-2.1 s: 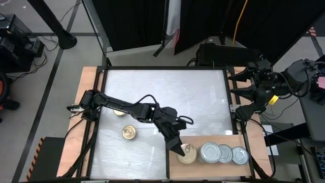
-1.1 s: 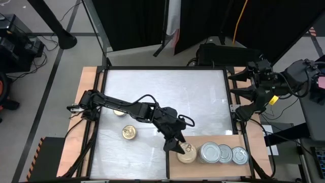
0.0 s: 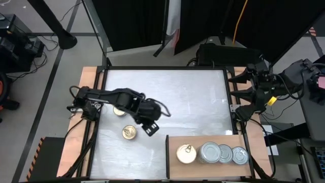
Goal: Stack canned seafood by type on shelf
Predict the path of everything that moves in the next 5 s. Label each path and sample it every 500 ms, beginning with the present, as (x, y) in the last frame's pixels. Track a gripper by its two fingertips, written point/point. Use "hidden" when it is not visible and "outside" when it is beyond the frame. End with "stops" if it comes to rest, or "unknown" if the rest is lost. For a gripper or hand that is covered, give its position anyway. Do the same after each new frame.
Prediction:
gold pull-tab can: (129, 133) hidden hidden hidden (131, 131) (131, 130) (133, 128) (133, 127) (133, 127) hidden hidden
robot's left gripper: (146, 123)/(150, 127) (133, 139)/(134, 139) (133, 140)/(133, 140) (130, 139)/(131, 139) (130, 140)/(130, 140) (125, 143)/(125, 143) (129, 139)/(129, 139) (130, 132)/(130, 132) (129, 134)/(129, 134) (126, 135)/(126, 135) (125, 143)/(125, 143)
robot's right gripper: (228, 94)/(227, 82) (230, 94)/(229, 82) (227, 93)/(225, 84) (218, 100)/(217, 89) (218, 100)/(216, 89) (218, 101)/(216, 89) (217, 99)/(216, 87) (219, 99)/(217, 88) stops

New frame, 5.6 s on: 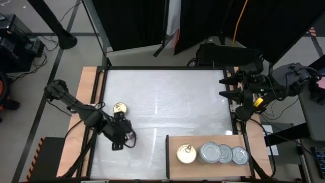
gold pull-tab can: hidden hidden hidden hidden (158, 112) (171, 97) (178, 123) (185, 150) (186, 151) stops
robot's left gripper: (128, 128)/(129, 139) (133, 126)/(125, 137) (132, 125)/(125, 134) (133, 127)/(130, 133) (158, 104)/(160, 110) (171, 95)/(171, 96) (186, 138)/(186, 136) (181, 147)/(184, 147) (181, 143)/(186, 144) (183, 143)/(188, 144) (184, 139)/(188, 143)
robot's right gripper: (219, 93)/(219, 82) (215, 97)/(215, 86) (208, 98)/(209, 88) (206, 92)/(208, 82) (206, 89)/(207, 72) (208, 98)/(208, 77) (222, 128)/(213, 110) (225, 134)/(216, 117) (224, 132)/(215, 115) stops

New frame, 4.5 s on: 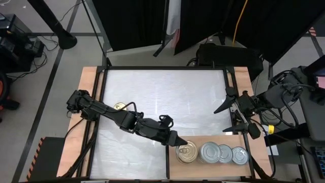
gold pull-tab can: (120, 109) (120, 109) (120, 109) (120, 109) (120, 109) (124, 109) (136, 106) (145, 105) stops
robot's left gripper: (183, 143)/(188, 144) (184, 139)/(188, 143) (165, 124)/(171, 126) (118, 107)/(122, 108) (112, 111)/(113, 111) (117, 112)/(117, 112) (135, 108)/(135, 108) (138, 106)/(138, 106) (142, 106)/(142, 106) (140, 107)/(141, 107) (139, 106)/(139, 106)
robot's right gripper: (223, 131)/(214, 114) (223, 131)/(214, 114) (223, 131)/(214, 114) (220, 126)/(213, 108) (216, 119)/(212, 102) (214, 116)/(211, 99) (214, 115)/(211, 98) (214, 115)/(211, 98) (214, 115)/(211, 99) (214, 115)/(211, 98) (212, 112)/(210, 96)

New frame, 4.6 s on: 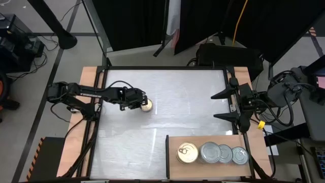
robot's left gripper: (141, 106)/(141, 106) (139, 106)/(139, 106) (140, 106)/(140, 106) (133, 111)/(134, 111) (135, 110)/(137, 111) (142, 99)/(138, 110) (142, 103)/(134, 110) (143, 103)/(134, 108) (146, 98)/(143, 104) (171, 69)/(174, 76) (178, 87)/(177, 84)
robot's right gripper: (214, 115)/(211, 98) (212, 111)/(210, 95) (212, 111)/(210, 94) (212, 111)/(210, 94) (211, 109)/(210, 94) (211, 107)/(210, 94) (209, 112)/(208, 99) (207, 112)/(206, 99) (210, 114)/(205, 99) (202, 99)/(202, 80) (192, 109)/(194, 98)

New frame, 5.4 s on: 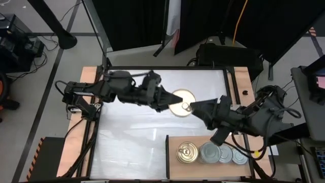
gold pull-tab can: (182, 103) (183, 113) (178, 117) (180, 122) (193, 132) (190, 150) (187, 157) (187, 155) stops
robot's left gripper: (182, 104)/(182, 100) (186, 113)/(185, 111) (179, 112)/(178, 110) (175, 115)/(174, 109) (158, 95)/(156, 93) (154, 83)/(154, 83) (154, 84)/(154, 85) (154, 90)/(153, 91) stops
robot's right gripper: (190, 110)/(191, 103) (187, 116)/(187, 114) (181, 127)/(182, 124) (180, 126)/(182, 122) (193, 137)/(196, 129) (197, 156)/(199, 148) (187, 161)/(187, 156) (191, 159)/(191, 155) (192, 158)/(192, 152) (194, 161)/(193, 151) (195, 164)/(193, 150)

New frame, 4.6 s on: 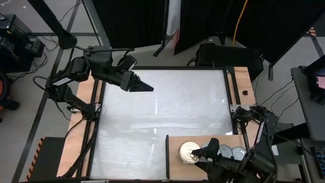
robot's left gripper: (154, 89)/(154, 89) (154, 89)/(154, 89) (154, 88)/(154, 89) (156, 56)/(156, 67) (153, 65)/(153, 65) (165, 89)/(165, 90) (163, 107)/(163, 107) (151, 107)/(151, 107) (139, 109)/(139, 109) (131, 106)/(131, 106) (126, 102)/(126, 102)
robot's right gripper: (195, 161)/(193, 151) (195, 167)/(192, 154) (205, 162)/(202, 145) (244, 97)/(241, 87) (237, 91)/(237, 91) (216, 113)/(216, 113) (202, 118)/(202, 118) (198, 116)/(198, 116) (198, 116)/(198, 116) (199, 115)/(199, 115) (205, 112)/(205, 112)

